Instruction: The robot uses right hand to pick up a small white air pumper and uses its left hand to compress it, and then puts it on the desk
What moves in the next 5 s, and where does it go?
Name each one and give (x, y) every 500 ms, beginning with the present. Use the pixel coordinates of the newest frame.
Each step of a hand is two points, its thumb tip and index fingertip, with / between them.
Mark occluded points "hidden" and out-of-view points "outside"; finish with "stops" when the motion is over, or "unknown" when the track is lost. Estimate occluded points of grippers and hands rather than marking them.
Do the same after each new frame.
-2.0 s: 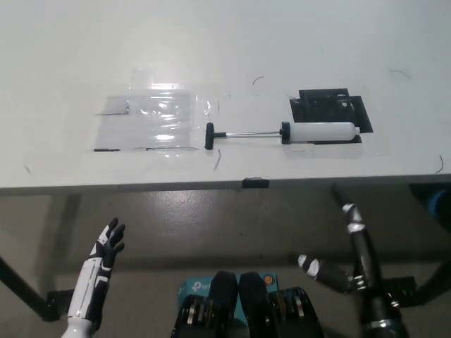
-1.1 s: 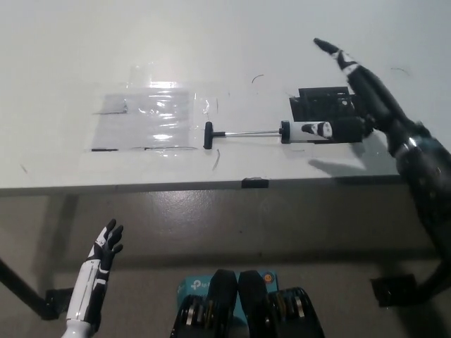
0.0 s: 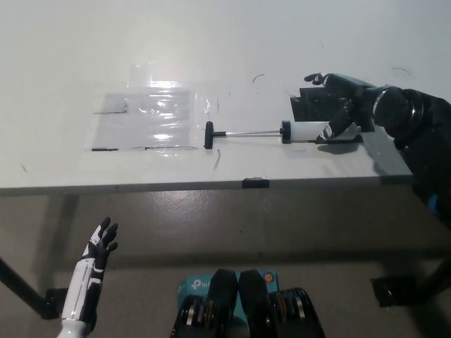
white air pump with black handle: (293, 132) (293, 132) (293, 132) (293, 132) (293, 132) (290, 125) (280, 105) (288, 98) (297, 87) (275, 111) (268, 164)
left robot hand: (102, 250)/(108, 218) (101, 250)/(107, 218) (101, 248)/(107, 216) (100, 247)/(106, 215) (100, 245)/(106, 213) (100, 242)/(106, 210) (99, 236)/(105, 203) (100, 231)/(106, 198) (101, 232)/(107, 198) (99, 234)/(106, 201) (82, 219)/(92, 179)
right robot hand: (318, 140)/(305, 79) (310, 137)/(296, 77) (311, 137)/(295, 77) (319, 145)/(300, 87) (320, 151)/(299, 94) (316, 146)/(296, 96) (314, 132)/(299, 96) (321, 127)/(304, 92) (330, 117)/(314, 82) (314, 132)/(292, 99) (314, 180)/(287, 150)

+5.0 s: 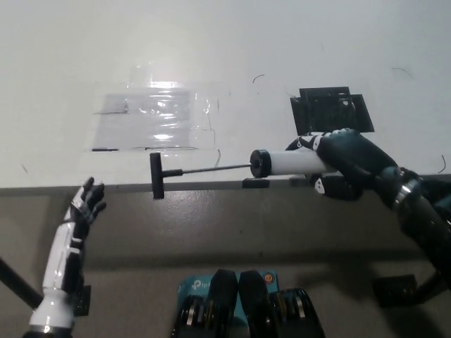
white air pump with black handle: (268, 164) (271, 185) (270, 180) (268, 178) (268, 179) (269, 179) (270, 179) (264, 176) (264, 180) (268, 187) (271, 190)
left robot hand: (82, 219)/(92, 179) (46, 184)/(70, 124) (71, 227)/(109, 142) (113, 187)/(136, 124) (121, 160)/(138, 101) (116, 170)/(136, 95) (125, 170)/(145, 94) (144, 156)/(154, 101) (180, 147)/(185, 99) (214, 153)/(211, 103) (195, 152)/(192, 104)
right robot hand: (314, 180)/(287, 150) (323, 199)/(285, 164) (322, 197)/(284, 155) (319, 195)/(284, 155) (319, 196)/(283, 151) (321, 196)/(286, 153) (320, 197)/(285, 157) (314, 198)/(278, 155) (300, 204)/(262, 155) (298, 207)/(266, 171) (301, 210)/(270, 171)

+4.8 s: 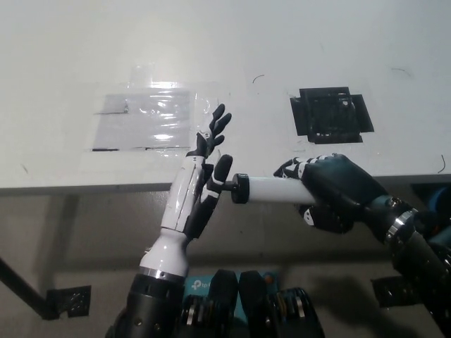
white air pump with black handle: (273, 190) (268, 189) (300, 123) (312, 83) (308, 88) (305, 114) (305, 125) stops
left robot hand: (227, 157)/(222, 106) (147, 145)/(148, 102) (89, 171)/(93, 124) (78, 205)/(85, 155) (85, 229)/(94, 179) (86, 243)/(96, 193) (90, 250)/(100, 203) (93, 254)/(104, 211) (93, 259)/(105, 219) (93, 248)/(106, 212) (98, 239)/(109, 207)
right robot hand: (302, 209)/(276, 175) (300, 211)/(261, 165) (329, 147)/(310, 107) (339, 108)/(328, 72) (335, 112)/(326, 79) (330, 126)/(316, 82) (331, 103)/(333, 44) (329, 98)/(352, 10) (293, 218)/(329, 127) (283, 261)/(313, 194) (290, 266)/(320, 204)

